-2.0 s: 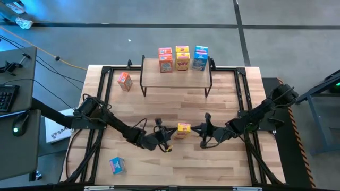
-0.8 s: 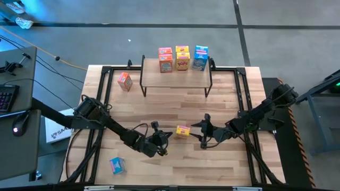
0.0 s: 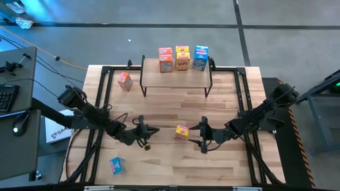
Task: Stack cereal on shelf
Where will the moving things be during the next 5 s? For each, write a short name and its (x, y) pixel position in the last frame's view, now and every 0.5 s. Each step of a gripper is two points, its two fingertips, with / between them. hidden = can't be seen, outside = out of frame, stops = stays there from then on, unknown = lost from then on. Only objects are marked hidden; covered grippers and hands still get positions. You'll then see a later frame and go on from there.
yellow cereal box: (182, 133) (182, 133) (182, 133) hidden hidden hidden hidden hidden hidden hidden (182, 68)
robot's left gripper: (160, 130)/(160, 130) (159, 128)/(159, 128) (161, 126)/(162, 126) (162, 123)/(162, 123) (160, 120)/(160, 121) (160, 121)/(160, 122) (160, 121)/(160, 122) stops
robot's right gripper: (188, 139)/(188, 129) (187, 142)/(187, 132) (186, 145)/(185, 130) (181, 139)/(183, 124) (180, 134)/(185, 120) (179, 134)/(183, 124) (180, 134)/(183, 126) (181, 135)/(183, 128) (177, 127)/(179, 120) (179, 84)/(179, 78) (183, 73)/(184, 67)

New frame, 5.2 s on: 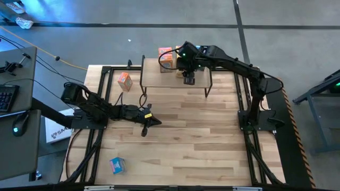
blue cereal box: (117, 166) (117, 166) (117, 166) (117, 166) (117, 166) (117, 166) (117, 166) (120, 164) (126, 161) (132, 157) (138, 154)
robot's left gripper: (162, 123)/(162, 124) (162, 123)/(162, 124) (162, 123)/(162, 124) (162, 122)/(162, 123) (162, 123)/(162, 123) (168, 123)/(168, 123) (165, 143)/(165, 144) (139, 162)/(139, 162) (108, 180)/(108, 180) (120, 171)/(120, 171) (124, 167)/(124, 167)
robot's right gripper: (183, 73)/(183, 67) (182, 72)/(183, 65) (180, 71)/(180, 62) (184, 68)/(185, 61) (187, 81)/(187, 81) (191, 103)/(191, 103) (193, 111)/(193, 111) (194, 116)/(194, 116) (195, 118)/(195, 118) stops

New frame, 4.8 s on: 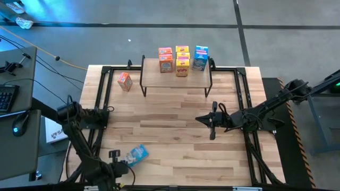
blue cereal box: (136, 155) (141, 151) (149, 143) (148, 144) (150, 145) (151, 144) (153, 141) (155, 138) (154, 137) (154, 136) (156, 141)
robot's left gripper: (124, 169)/(124, 169) (134, 162)/(134, 162) (161, 151)/(161, 151) (142, 144)/(142, 144) (141, 138)/(141, 138) (145, 137)/(145, 137) (146, 136)/(146, 136) (147, 133)/(147, 133) (147, 132)/(147, 132) (147, 134)/(147, 134) (147, 140)/(147, 140)
robot's right gripper: (195, 119)/(195, 119) (195, 119)/(195, 119) (196, 121)/(196, 121) (182, 135)/(182, 135) (165, 141)/(165, 141) (159, 138)/(159, 138) (158, 134)/(158, 134) (157, 128)/(157, 128) (157, 127)/(157, 127) (155, 128)/(155, 128) (156, 134)/(156, 134)

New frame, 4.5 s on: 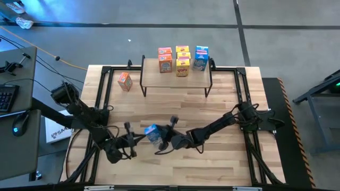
blue cereal box: (154, 136) (156, 141) (158, 145) (160, 149) (161, 153) (161, 154) (161, 153) (162, 150) (163, 148) stops
robot's left gripper: (147, 134)/(147, 134) (147, 140)/(147, 140) (154, 150)/(154, 150) (156, 153)/(156, 153) (158, 159)/(158, 159) (158, 164)/(157, 166) (157, 167)/(157, 167) (155, 154)/(155, 154) (157, 145)/(157, 145) (155, 146)/(155, 146) (153, 144)/(153, 144)
robot's right gripper: (155, 128)/(155, 128) (156, 134)/(156, 134) (159, 140)/(159, 140) (163, 142)/(163, 141) (164, 145)/(165, 140) (165, 146)/(167, 141) (166, 147)/(167, 142) (174, 149)/(175, 144) (171, 153)/(173, 140) (163, 150)/(166, 138) (162, 154)/(164, 141)

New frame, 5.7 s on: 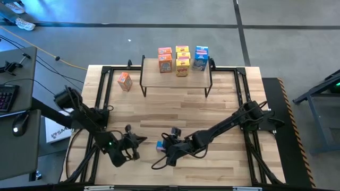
blue cereal box: (163, 147) (162, 144) (178, 111) (193, 80) (198, 66) stops
robot's left gripper: (147, 138)/(147, 138) (144, 129)/(144, 129) (150, 122)/(150, 122) (151, 104)/(151, 104) (150, 99)/(150, 99) (150, 98)/(150, 98) (150, 98)/(150, 99) (150, 98)/(150, 98) (150, 98)/(150, 98) (151, 95)/(151, 95) (151, 89)/(152, 90)
robot's right gripper: (162, 150)/(163, 143) (161, 147)/(162, 141) (176, 115)/(176, 109) (197, 80)/(198, 73) (197, 71)/(198, 66) (196, 70)/(197, 63) (197, 68)/(199, 60) (197, 62)/(198, 59) (196, 61)/(197, 61) (200, 62)/(200, 60) (205, 73)/(205, 72)

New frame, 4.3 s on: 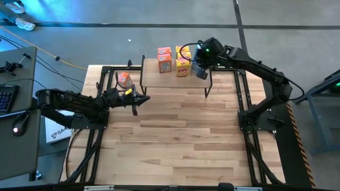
orange cereal box: (125, 82) (125, 82) (125, 82) (125, 82) (125, 82) (125, 82) (125, 82) (124, 81) (120, 66) (132, 63) (152, 72)
robot's left gripper: (150, 97)/(150, 98) (153, 89)/(153, 90) (140, 83)/(140, 83) (126, 81)/(129, 84) (120, 73)/(127, 77) (118, 78)/(125, 81) (120, 77)/(127, 81) (122, 80)/(126, 83) (116, 63)/(121, 67) (124, 58)/(127, 65) (148, 66)/(150, 73)
robot's right gripper: (197, 62)/(197, 61) (206, 66)/(206, 65) (202, 81)/(202, 81) (198, 88)/(199, 87) (198, 90)/(198, 89) stops

